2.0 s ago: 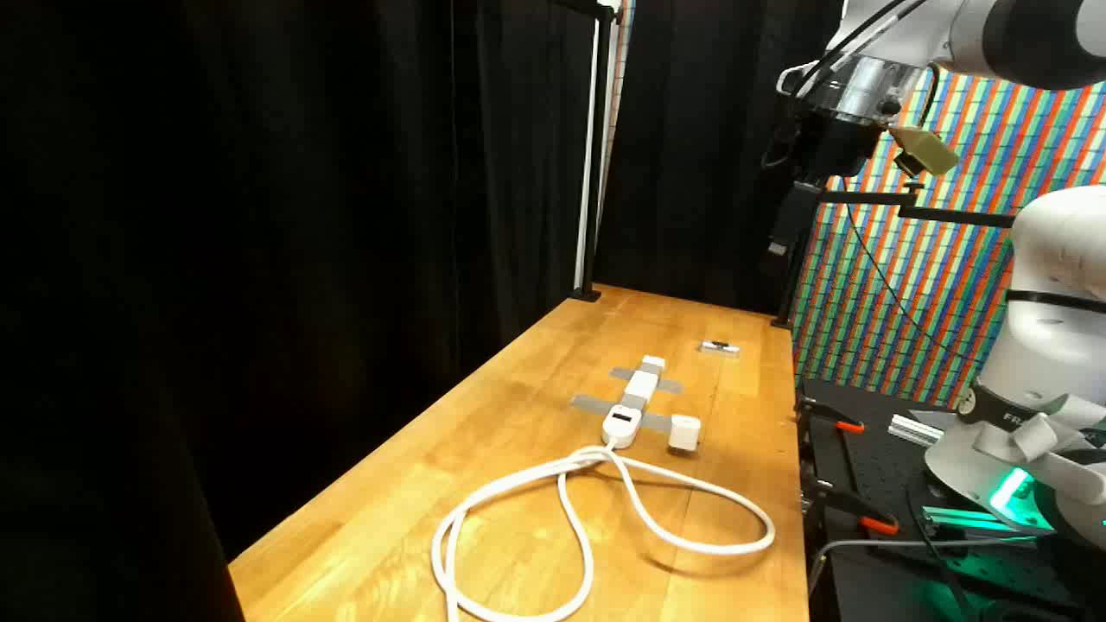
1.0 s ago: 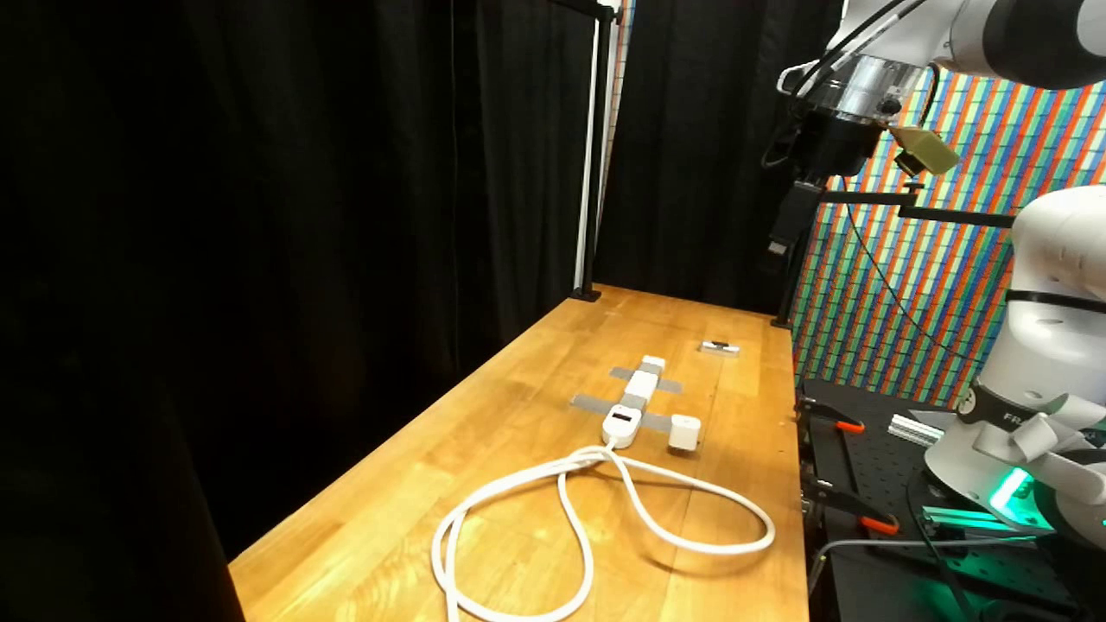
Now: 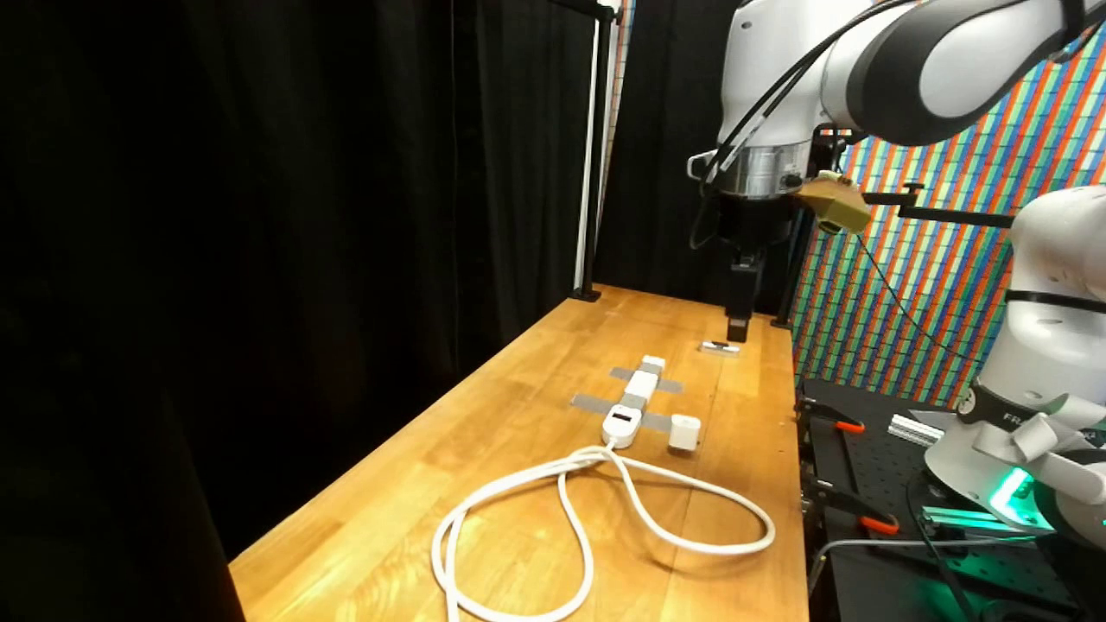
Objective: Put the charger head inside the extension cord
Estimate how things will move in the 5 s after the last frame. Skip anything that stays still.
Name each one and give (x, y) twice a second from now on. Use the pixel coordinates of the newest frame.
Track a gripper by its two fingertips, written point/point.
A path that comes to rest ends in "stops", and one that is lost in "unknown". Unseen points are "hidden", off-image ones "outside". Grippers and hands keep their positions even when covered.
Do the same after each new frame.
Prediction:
white charger head: (684, 434) (684, 434) (684, 434) (684, 434) (684, 434) (684, 434) (686, 431) (687, 419) (659, 385) (645, 373) (638, 370)
gripper: (741, 305)/(735, 339) (702, 356)/(696, 392) (700, 388)/(694, 424) (698, 396)/(690, 429) (696, 401)/(685, 432) (688, 411)/(677, 437) (683, 425)/(678, 435) (688, 420)/(683, 430) (660, 379)/(654, 388) (637, 369)/(631, 378) (637, 366)/(631, 375)

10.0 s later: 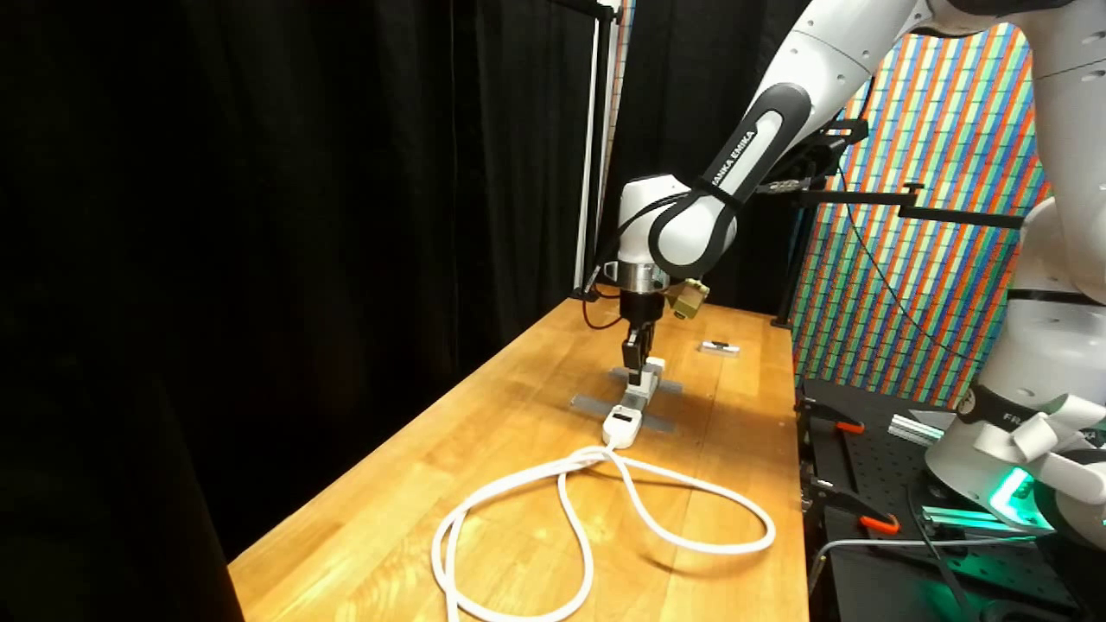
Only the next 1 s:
gripper: (639, 377)/(635, 384) (674, 388)/(670, 408) (690, 334)/(686, 363)

